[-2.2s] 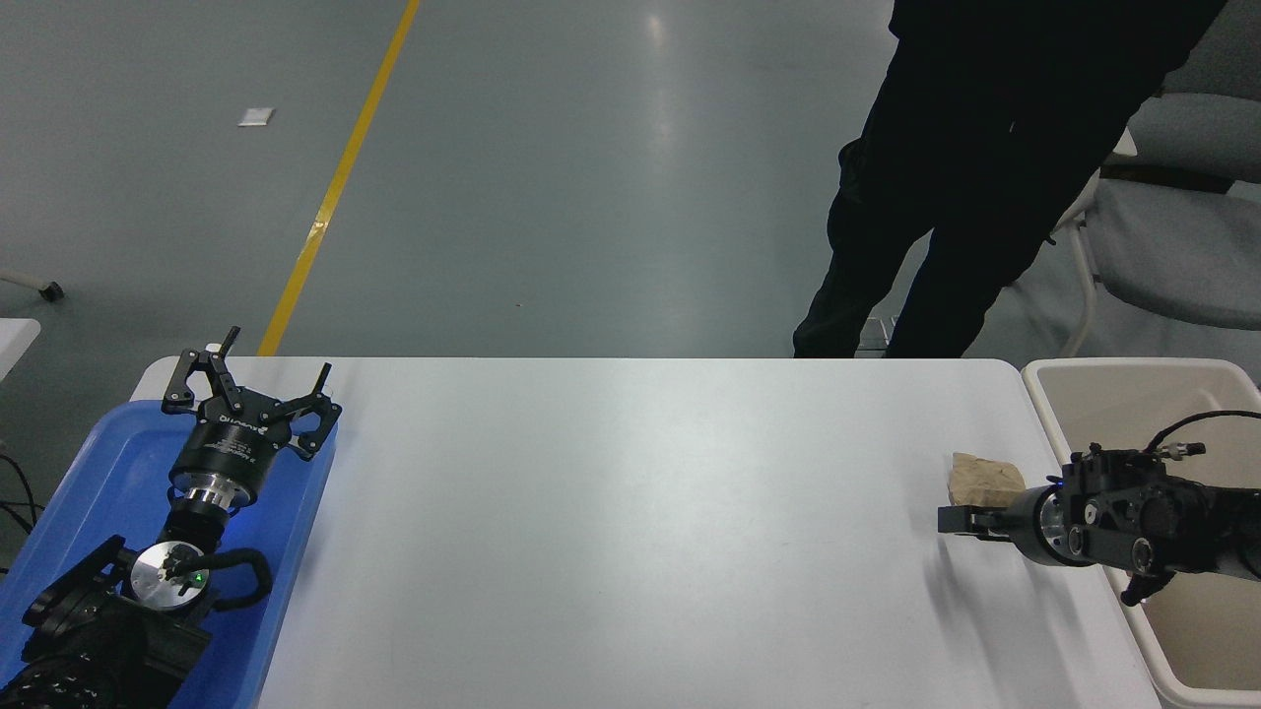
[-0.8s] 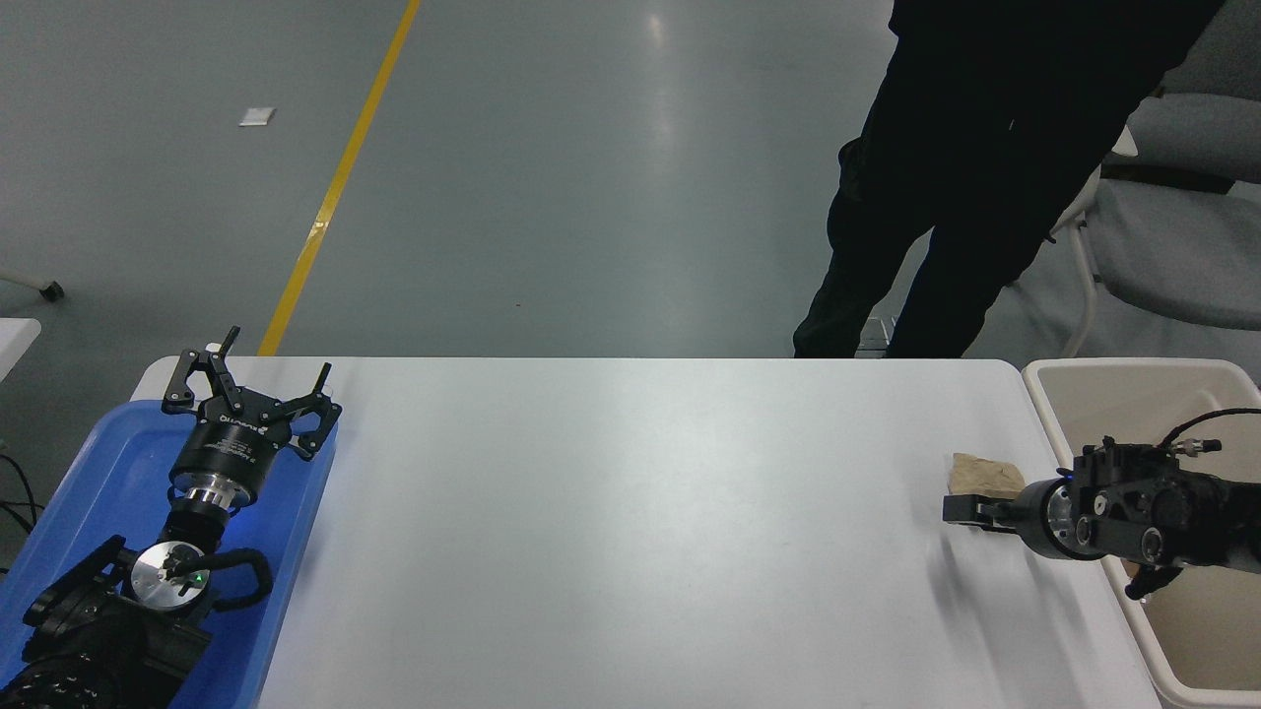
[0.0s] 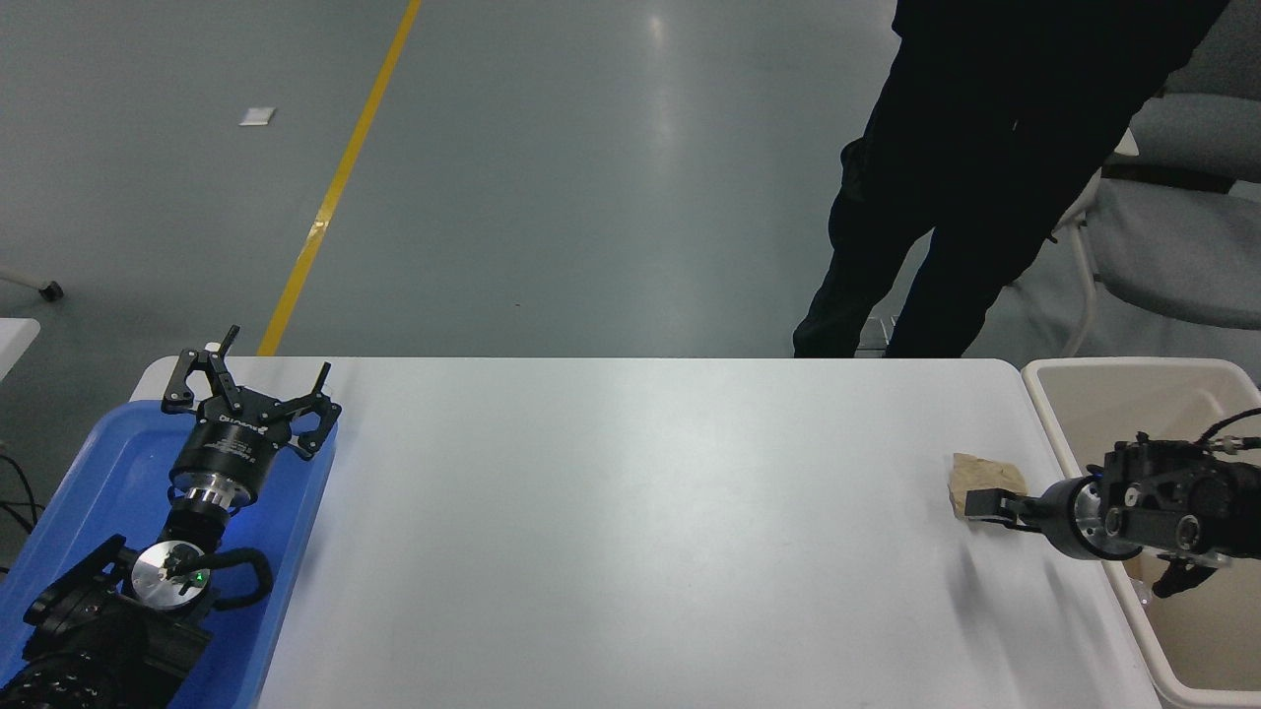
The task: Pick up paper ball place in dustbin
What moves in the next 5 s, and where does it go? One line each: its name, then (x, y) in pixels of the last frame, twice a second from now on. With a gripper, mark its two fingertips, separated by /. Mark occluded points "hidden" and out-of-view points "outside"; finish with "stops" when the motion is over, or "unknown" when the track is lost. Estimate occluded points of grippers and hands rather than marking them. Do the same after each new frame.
robot's right gripper: (981, 514)/(1059, 537) (1014, 471)/(1101, 508) (1021, 348)/(1120, 396) (1039, 269)/(1145, 321) (1029, 321)/(1128, 363) (1007, 410)/(1096, 433) (973, 454)/(1051, 478) (973, 456)/(1045, 480) (956, 459)/(1024, 481) (957, 467)/(1024, 489) (982, 486)/(982, 486)

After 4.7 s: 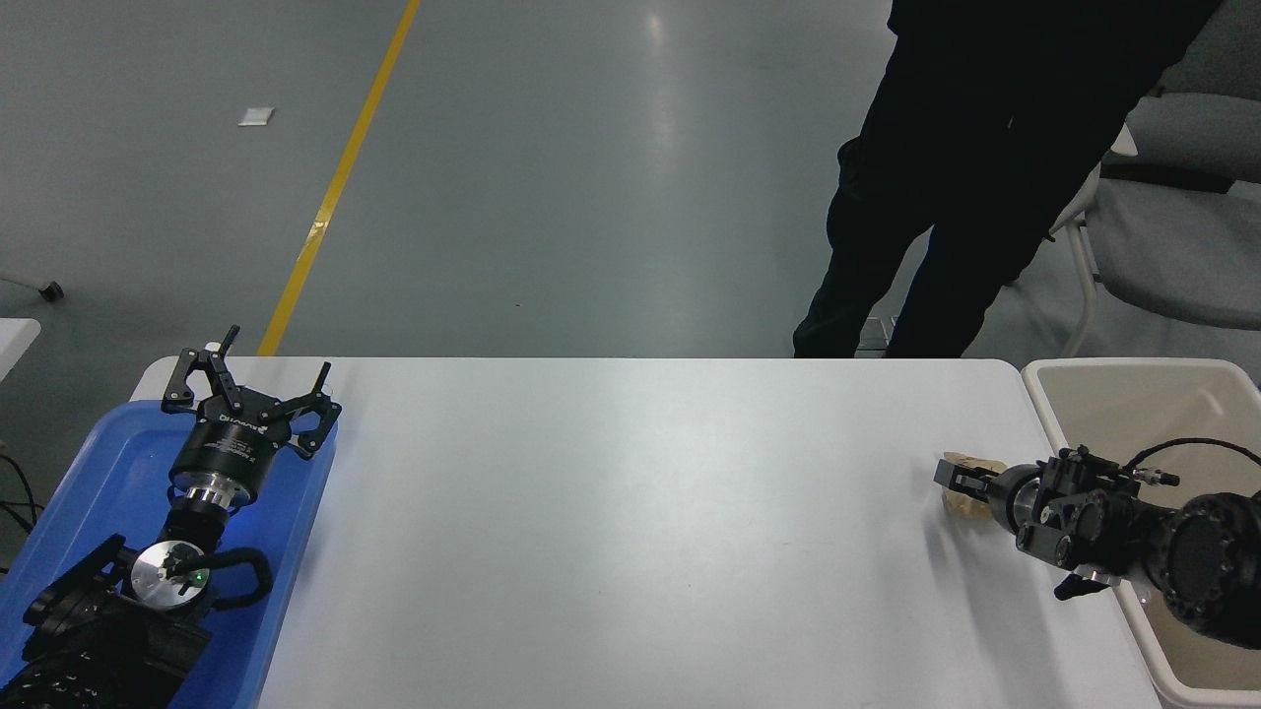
crumpled brown paper ball: (975, 486) (979, 490) (987, 490) (969, 407) (950, 334) (1011, 305) (1172, 347) (1238, 423) (1251, 473) (1257, 490) (1257, 483)
robot's right gripper: (962, 474)/(1014, 491) (979, 491)/(979, 491) (991, 491)/(991, 491) (973, 425)/(973, 425) (938, 338)/(938, 338) (1004, 313)/(1004, 313) (1181, 355)/(1181, 355) (1242, 439)/(1242, 439) outside outside (1259, 458)/outside

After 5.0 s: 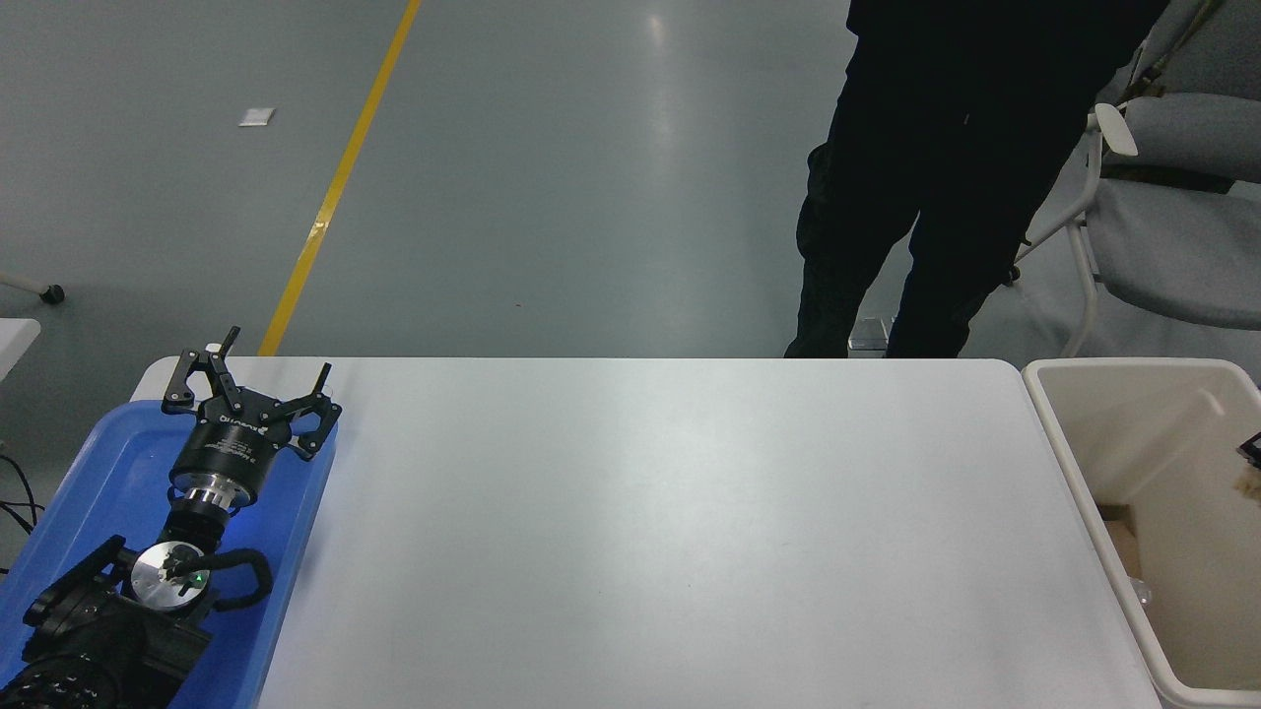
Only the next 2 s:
robot's right gripper: (1259, 458)/outside (1234, 468)/outside (1219, 465)/outside (1155, 439)/(1232, 504) (994, 365)/(1078, 413)

